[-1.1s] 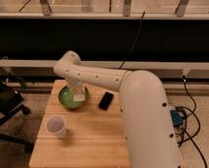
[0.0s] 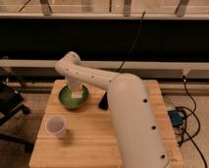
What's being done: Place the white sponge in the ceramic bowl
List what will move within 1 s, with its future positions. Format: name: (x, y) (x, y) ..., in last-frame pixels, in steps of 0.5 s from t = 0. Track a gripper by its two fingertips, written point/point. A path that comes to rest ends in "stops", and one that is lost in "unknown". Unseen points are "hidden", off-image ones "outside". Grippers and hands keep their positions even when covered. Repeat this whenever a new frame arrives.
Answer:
robot's right gripper: (78, 93)/(77, 93) (81, 94)/(72, 94) (86, 94)/(68, 94)

